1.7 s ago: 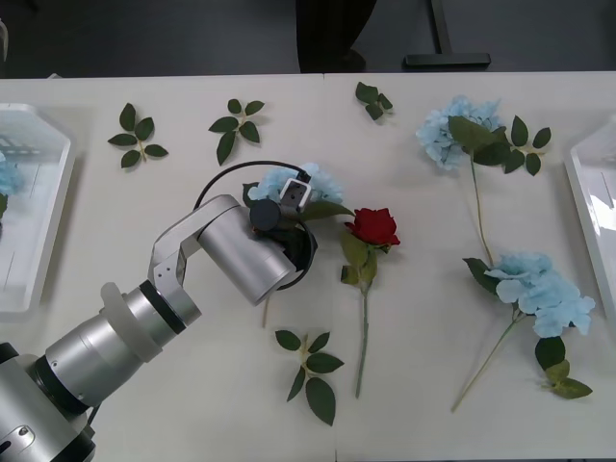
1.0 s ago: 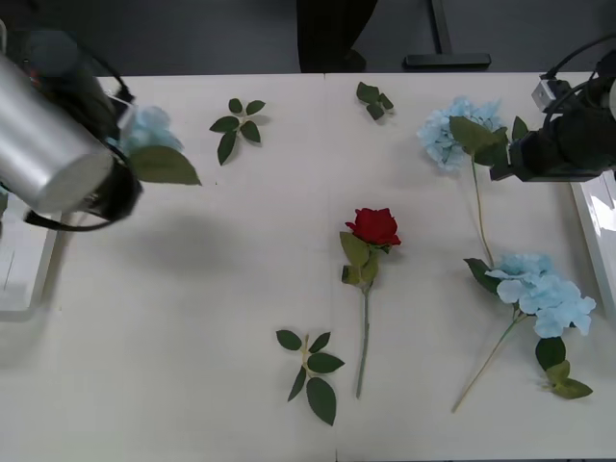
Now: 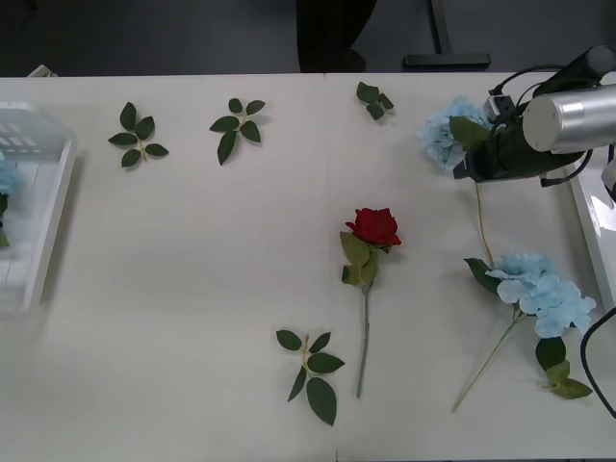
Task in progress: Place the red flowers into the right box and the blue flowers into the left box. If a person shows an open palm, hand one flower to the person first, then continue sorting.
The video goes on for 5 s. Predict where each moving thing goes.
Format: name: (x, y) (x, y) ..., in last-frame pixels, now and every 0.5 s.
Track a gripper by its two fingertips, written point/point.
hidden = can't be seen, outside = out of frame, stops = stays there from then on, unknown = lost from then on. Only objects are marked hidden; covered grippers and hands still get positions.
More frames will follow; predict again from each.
blue hydrangea flower: (1, 231) (3, 237) (5, 243) stops
blue hydrangea flower: (465, 159) (465, 160) (465, 160) (468, 156) (492, 133) (496, 61) hidden hidden hidden hidden hidden
left gripper: outside outside outside (143, 197)/(180, 228) (171, 214)/(204, 250) stops
right gripper: (454, 172)/(485, 175) (458, 173)/(485, 175) (462, 174)/(484, 175) (471, 167)/(483, 168) (496, 147)/(501, 149) (499, 69)/(502, 72) outside outside outside outside outside

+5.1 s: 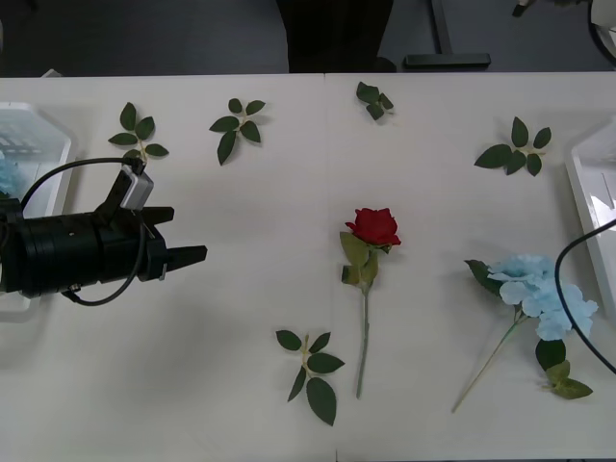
left gripper: (173, 214)/(206, 253) (173, 214)/(206, 253) (173, 214)/(206, 253) (173, 214)/(206, 253) (173, 214)/(206, 253) (173, 214)/(206, 253) (195, 221)/(229, 256) (247, 236)/(281, 260) (285, 244)/(315, 263) (237, 220)/(266, 253) (176, 237)/(193, 295)
right gripper: outside (475, 50)/(503, 77) (546, 147)/(586, 186) (564, 226)/(614, 274) (572, 286)/(614, 325) (513, 314)/(545, 333) (508, 317)/(535, 335) (496, 310)/(523, 328) (489, 314)/(515, 331) (496, 322)/(515, 333) (505, 325)/(511, 328)

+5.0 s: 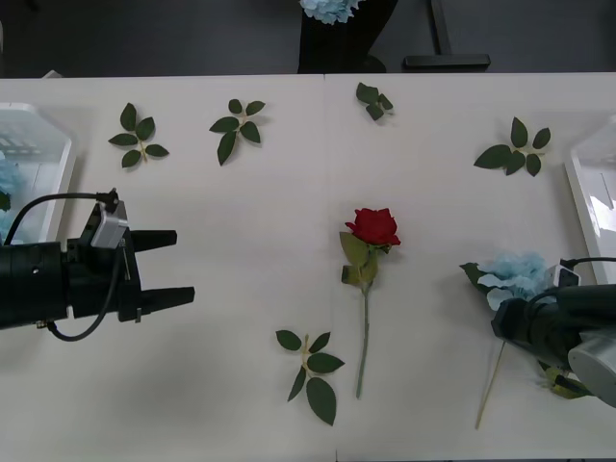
blue hydrangea flower: (520, 314) (517, 310) (494, 236) (435, 94) (375, 47) (354, 48) (347, 49) (339, 43) (303, 47) (183, 98) (21, 130)
left gripper: (176, 237)/(193, 295) (168, 250)/(183, 300) (185, 257)/(198, 309) (205, 257)/(215, 306) (259, 212)/(267, 246) (312, 172)/(323, 198) (338, 162)/(346, 175) (333, 163)/(338, 168) (282, 164)/(286, 168) (171, 176)/(175, 180) outside
right gripper: (505, 325)/(511, 328) (500, 320)/(506, 322) (480, 255)/(485, 258) (418, 116)/(420, 121) (352, 60)/(354, 65) (330, 60)/(331, 65) (324, 63)/(326, 68) (318, 55)/(322, 62) (317, 62)/(332, 71) (379, 168)/(401, 168) (420, 263)/(450, 260)

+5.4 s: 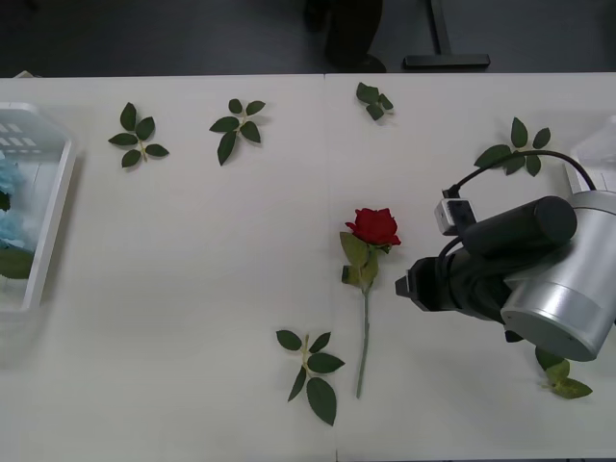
red rose: (368, 274) (368, 274) (368, 274) (368, 274) (365, 271) (409, 244) (523, 182) (614, 132) hidden hidden hidden
left gripper: outside outside outside (100, 199)/(141, 228) (139, 213)/(173, 253) (177, 225)/(202, 277) (176, 223)/(195, 274) (171, 221)/(185, 274) (153, 221)/(157, 281) (135, 221)/(129, 288) (132, 221)/(123, 290)
right gripper: (396, 287)/(429, 286) (358, 271)/(390, 274) (348, 264)/(379, 269) (352, 264)/(376, 269) (356, 263)/(370, 266) (359, 261)/(365, 263) outside outside outside outside outside

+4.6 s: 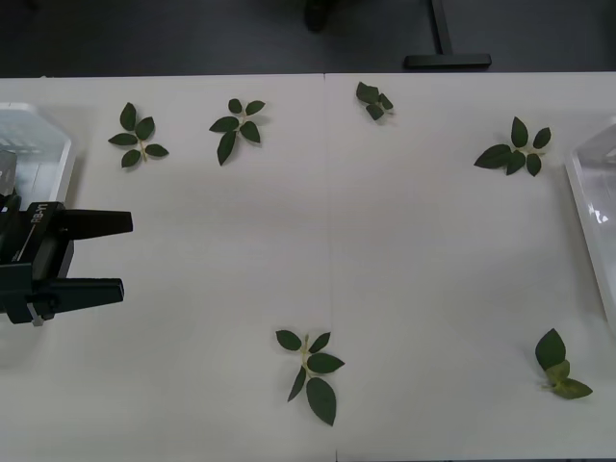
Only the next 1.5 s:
right gripper: outside outside (548, 152)/(571, 114) (497, 204)/(496, 136)

